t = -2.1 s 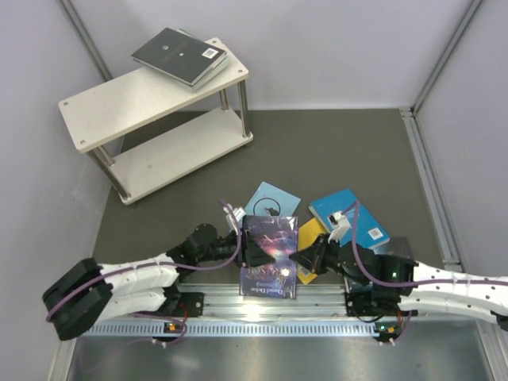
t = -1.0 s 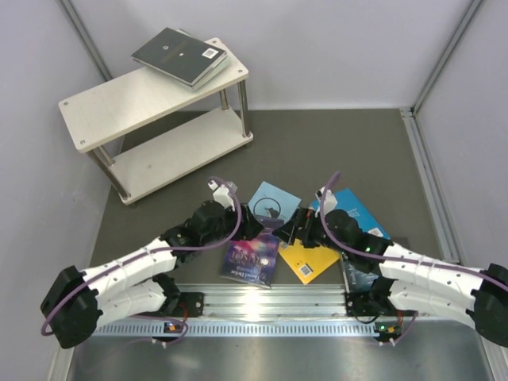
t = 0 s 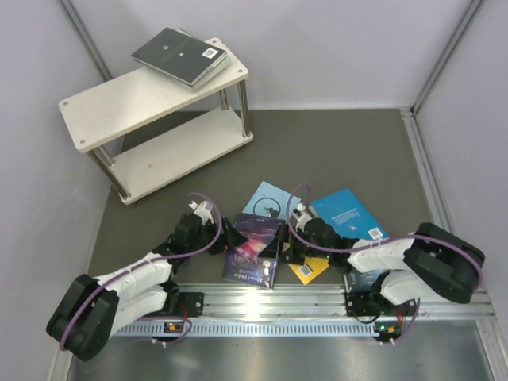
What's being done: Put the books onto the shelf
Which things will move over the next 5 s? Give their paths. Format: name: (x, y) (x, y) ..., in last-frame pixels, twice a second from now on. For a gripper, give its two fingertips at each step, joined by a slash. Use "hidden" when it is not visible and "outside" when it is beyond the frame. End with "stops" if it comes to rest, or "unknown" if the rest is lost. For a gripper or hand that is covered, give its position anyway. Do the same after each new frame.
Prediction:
purple galaxy-cover book: (254, 251) (254, 252) (270, 240) (265, 239) (261, 235) (256, 224) (243, 207) (233, 195) (228, 192) (228, 195) (224, 179)
robot's left gripper: (233, 244)/(248, 239) (233, 248)/(246, 243) (234, 235)/(246, 234) (238, 235)/(249, 233) (247, 228)/(249, 228) (243, 219)/(244, 219) (232, 207)/(233, 205) (221, 202)/(222, 199) (217, 195)/(217, 194) (216, 197)/(216, 195) (207, 197)/(206, 190)
robot's right gripper: (260, 255)/(276, 259) (264, 258)/(265, 259) (280, 243)/(282, 244) (277, 244)/(277, 245) (272, 239)/(272, 240) (277, 216)/(277, 222) (273, 219)/(276, 228) (269, 214)/(272, 224) (260, 213)/(263, 224) (245, 208)/(246, 213) (237, 195)/(237, 196)

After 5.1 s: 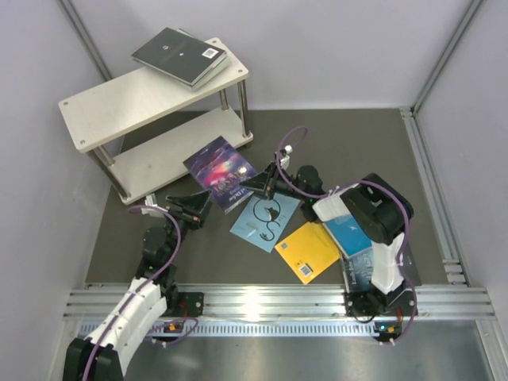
purple galaxy-cover book: (223, 174) (217, 136) stops
light blue book with black drawing: (265, 217) (265, 217) (265, 217) (265, 217) (265, 217) (265, 217) (265, 217) (265, 217) (265, 217) (263, 221) (267, 229)
bright blue book: (349, 223) (349, 223) (349, 223) (349, 223) (349, 223) (349, 223) (349, 223) (350, 222) (350, 221) (352, 213) (352, 209)
yellow book: (309, 251) (309, 251) (309, 251) (309, 251) (309, 251) (309, 251) (309, 251) (309, 251) (309, 251) (316, 251) (324, 252)
robot's left gripper: (210, 202)/(210, 190) (210, 210)/(213, 200) (209, 216)/(214, 205) (209, 216)/(214, 206) (210, 218)/(215, 206) (210, 218)/(216, 207) (210, 217)/(215, 206) (210, 233)/(222, 220) (223, 211)/(238, 201) (250, 211)/(263, 207) (270, 232)/(273, 228)
robot's right gripper: (239, 184)/(239, 186) (229, 148)/(230, 150) (220, 142)/(222, 145) (223, 142)/(230, 154) (230, 153)/(231, 155) (228, 149)/(228, 151) (232, 148)/(238, 162) (266, 159)/(278, 169) (288, 192)/(306, 200) (276, 201)/(295, 207) (269, 205)/(287, 211)

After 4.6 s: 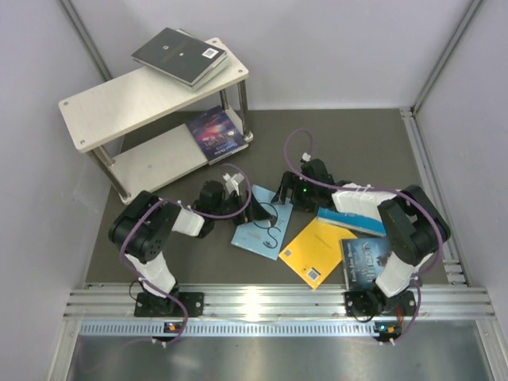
light blue book with black drawing: (263, 222) (266, 229) (256, 218) (247, 200) (244, 198) (242, 191) (232, 167) (212, 136) (220, 131) (222, 135) (222, 137)
robot's left gripper: (261, 220)/(272, 216) (270, 234)/(273, 229) (257, 220)/(263, 217) (247, 203)/(252, 198) (247, 200)/(251, 195) (242, 205)/(248, 197) (216, 212)/(229, 205) (202, 225)/(218, 217) (202, 225)/(217, 218) (204, 226)/(220, 218) (206, 224)/(221, 216)
robot's right gripper: (273, 204)/(292, 210) (269, 206)/(287, 211) (281, 211)/(301, 216) (266, 218)/(278, 226) (260, 214)/(262, 217) (260, 214)/(260, 215) (246, 180)/(247, 181) (223, 150)/(224, 150) (233, 133)/(240, 142) (244, 154)/(252, 163) (260, 155)/(260, 155)

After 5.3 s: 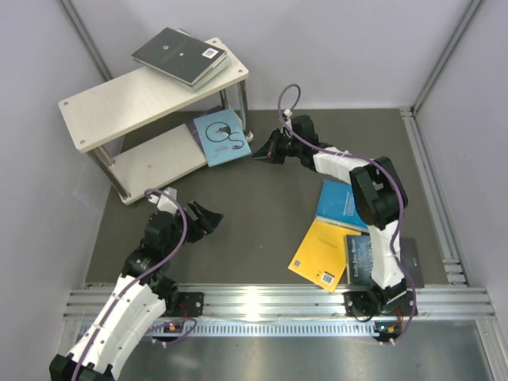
bright blue book: (352, 207) (352, 207) (352, 207) (352, 207) (352, 207) (352, 207) (347, 207) (332, 206) (287, 205) (241, 204) (219, 212)
robot's left gripper: (207, 223)/(222, 215) (207, 223)/(221, 215) (206, 223)/(221, 215) (210, 221)/(225, 213) (251, 233)/(267, 229) (298, 198)/(309, 193) (316, 201)/(328, 197) (311, 209)/(314, 207) (280, 219)/(282, 216) (219, 215)/(221, 213) (202, 220)/(205, 216)
robot's right gripper: (251, 158)/(251, 158) (244, 157)/(244, 157) (239, 148)/(239, 148) (264, 150)/(269, 153) (356, 178)/(370, 191) (383, 195)/(396, 211) (359, 188)/(372, 201) (352, 189)/(367, 202) (351, 174)/(371, 190) (293, 186)/(309, 195) (242, 212)/(253, 223)

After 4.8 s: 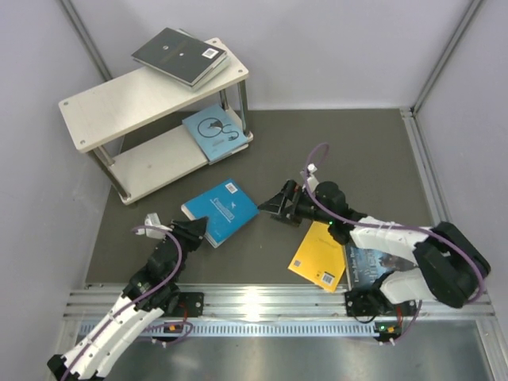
bright blue book: (220, 212) (216, 211) (214, 208) (213, 200) (245, 189) (260, 184) (246, 190) (237, 189) (224, 193) (219, 194) (221, 178)
robot's left gripper: (203, 220)/(205, 217) (201, 220)/(203, 216) (198, 220)/(200, 215) (198, 220)/(198, 215) (211, 225)/(212, 212) (212, 223)/(225, 212) (224, 211)/(238, 208) (232, 205)/(235, 204) (219, 210)/(222, 208) (210, 207)/(212, 203) (192, 219)/(205, 205)
robot's right gripper: (258, 207)/(270, 215) (224, 217)/(235, 229) (217, 225)/(229, 238) (216, 208)/(217, 210) (230, 200)/(232, 203) (262, 191)/(265, 193) (254, 197)/(255, 199) (249, 196)/(248, 199) (244, 202)/(244, 215) (236, 204)/(236, 207) (243, 180)/(243, 184)

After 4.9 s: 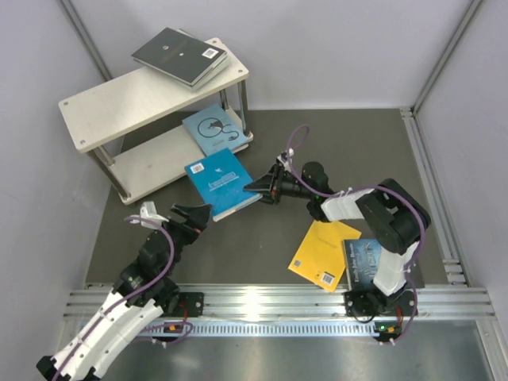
bright blue book: (223, 183) (204, 138) (213, 127) (215, 128) stops
robot's left gripper: (197, 219)/(209, 205) (172, 225)/(186, 210) (173, 229)/(187, 214) (177, 230)/(191, 215) (179, 228)/(193, 214) (192, 224)/(210, 212) (270, 222)/(290, 220) (305, 235)/(321, 237) (307, 235)/(322, 237) (273, 230)/(288, 228) (249, 229)/(267, 226)
robot's right gripper: (243, 188)/(244, 191) (227, 146)/(227, 149) (228, 133)/(230, 135) (230, 131)/(235, 138) (237, 131)/(245, 140) (281, 147)/(294, 156) (343, 187)/(361, 196) (340, 219)/(359, 227) (334, 232)/(352, 239) (305, 233)/(324, 234) (304, 227)/(321, 231)

